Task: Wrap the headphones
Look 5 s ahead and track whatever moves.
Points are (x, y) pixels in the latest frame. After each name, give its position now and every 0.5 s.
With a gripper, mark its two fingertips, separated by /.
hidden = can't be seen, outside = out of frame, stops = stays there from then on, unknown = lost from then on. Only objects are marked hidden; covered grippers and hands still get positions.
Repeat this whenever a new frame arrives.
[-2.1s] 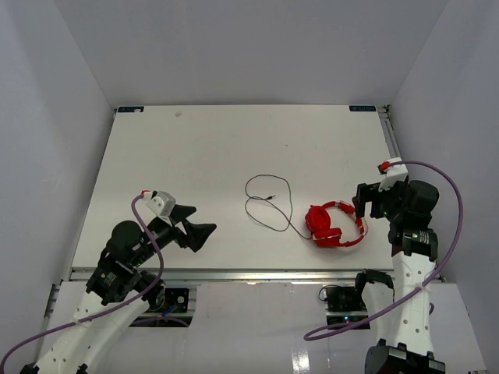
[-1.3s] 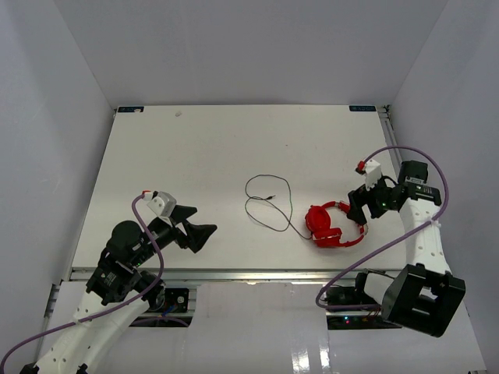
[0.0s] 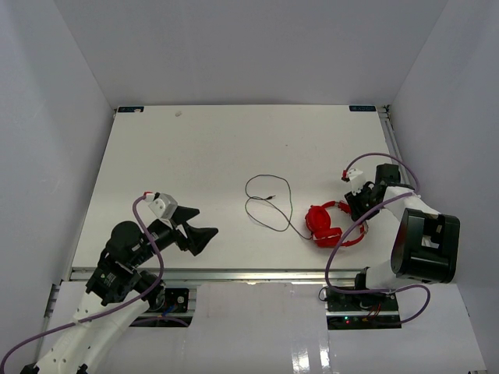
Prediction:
red headphones: (334, 224) (331, 230) (321, 214) (317, 197) (315, 192) (314, 186) (312, 184) (308, 175) (302, 156) (302, 162) (304, 174)
robot's left gripper: (200, 210)/(218, 228) (218, 218)/(230, 236) (254, 234)/(264, 256) (251, 214)/(265, 240) (250, 208)/(263, 231) (247, 216)/(259, 240) (262, 229)/(268, 245) (271, 233)/(271, 233) (289, 222)/(289, 222) (292, 219)/(292, 219) (298, 211)/(298, 211)
robot's right gripper: (352, 218)/(358, 214) (350, 218)/(351, 218) (340, 189)/(341, 188) (333, 175)/(334, 174) (330, 169)/(331, 168) (329, 164)/(330, 164) (327, 165)/(328, 164) (322, 165)/(323, 164) (330, 153)/(331, 153) (339, 163)/(341, 163) (339, 164)/(340, 163)

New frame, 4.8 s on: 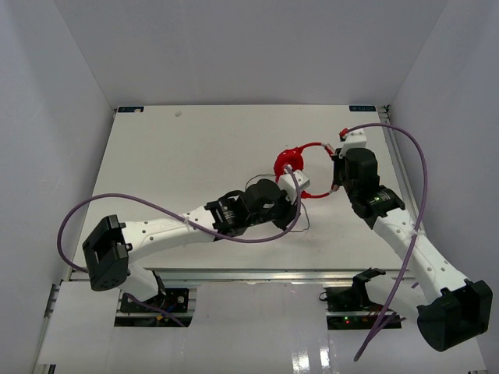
red headphones: (304, 170) (305, 182) (298, 199) (292, 214) (291, 218) (294, 212) (302, 202) (309, 182) (311, 161) (315, 143) (330, 147)
thin black headphone cable: (280, 203) (281, 199) (278, 200) (275, 206) (273, 207) (276, 205) (282, 197) (290, 182) (293, 187) (296, 189) (307, 187)
robot's left gripper: (299, 213)/(299, 213) (290, 199)/(290, 199) (275, 201)/(275, 201) (265, 195)/(265, 195) (263, 195)/(263, 195) (259, 182)/(269, 196) (264, 193)/(275, 208) (275, 204)/(282, 213) (288, 209)/(288, 209) (298, 218)/(298, 218) (308, 216)/(308, 216)
robot's right gripper: (339, 164)/(340, 164) (331, 167)/(333, 167) (319, 176)/(320, 175) (308, 188)/(309, 187) (303, 190)/(304, 188) (304, 182)/(305, 180) (308, 173)/(309, 172) (316, 159)/(317, 158) (327, 146)/(328, 146) (345, 139)/(346, 140) (364, 152)/(365, 152)

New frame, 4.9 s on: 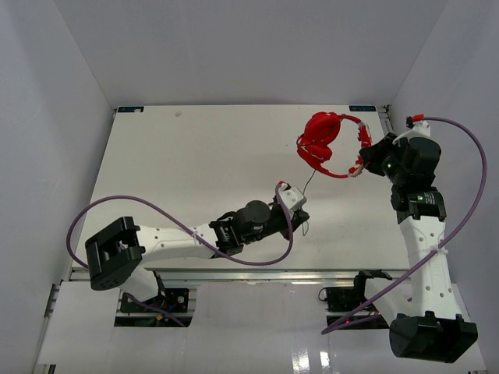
red headphones: (331, 144) (322, 167) (315, 191) (307, 211) (303, 224) (303, 221) (305, 207) (304, 201) (304, 195) (304, 190) (304, 178)
thin black headphone cable: (308, 185) (298, 197) (291, 209) (289, 219) (284, 223) (283, 223) (287, 217) (287, 207) (288, 200) (290, 195) (290, 185)
robot's left gripper: (309, 215)/(309, 215) (301, 215)/(301, 215) (282, 204)/(282, 204) (279, 195)/(279, 195) (263, 184)/(265, 188) (267, 197)/(272, 204) (246, 190)/(264, 208) (242, 204)/(259, 224) (268, 217)/(280, 235) (287, 220)/(288, 222) (298, 229)/(298, 229)
robot's right gripper: (363, 150)/(364, 150) (354, 161)/(355, 161) (340, 173)/(342, 172) (325, 186)/(326, 185) (316, 194)/(316, 192) (314, 185)/(315, 184) (318, 176)/(319, 175) (320, 173)/(321, 172) (321, 170)/(322, 169) (322, 168)/(323, 167) (327, 164)/(328, 164)

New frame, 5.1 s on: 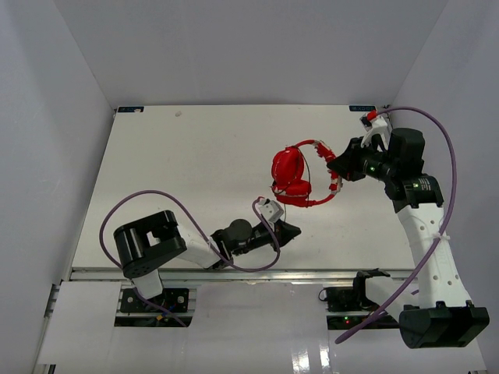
red headphones: (304, 175) (312, 173) (316, 177) (313, 186) (304, 195) (295, 205) (290, 214) (293, 225) (293, 236) (293, 242) (293, 238)
thin black headphone cable: (289, 182) (294, 183) (300, 188) (298, 194) (291, 203) (283, 212) (281, 220) (286, 231) (287, 240) (287, 243) (287, 235)
robot's left gripper: (301, 230)/(301, 230) (312, 235)/(312, 235) (309, 227)/(309, 227) (299, 219)/(300, 220) (297, 218)/(297, 219) (296, 209)/(296, 210) (290, 207)/(290, 211) (285, 203)/(285, 211) (275, 199)/(276, 208) (264, 206)/(266, 215) (254, 208)/(259, 226)
robot's right gripper: (329, 163)/(330, 163) (346, 166)/(348, 166) (353, 171)/(355, 171) (346, 177)/(347, 177) (336, 183)/(337, 183) (320, 193)/(322, 192) (314, 199)/(316, 198) (311, 206)/(313, 205) (308, 212)/(308, 211) stops

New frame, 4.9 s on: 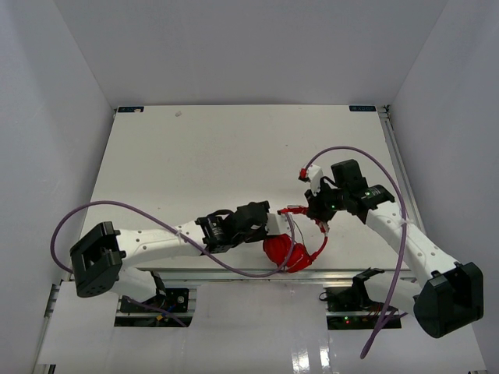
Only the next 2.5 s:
red headphones: (294, 241) (289, 217) (284, 193) (284, 181) stops
thin black headphone cable: (288, 238) (281, 213) (276, 188) (277, 178) stops
robot's left gripper: (255, 210)/(260, 226) (233, 192)/(248, 216) (210, 205)/(233, 222) (209, 215)/(231, 229) (214, 219)/(235, 230) (213, 221)/(230, 229)
robot's right gripper: (308, 214)/(309, 213) (308, 198)/(309, 197) (305, 179)/(306, 178) (302, 171)/(313, 168) (312, 168)/(334, 158) (336, 187)/(362, 176)

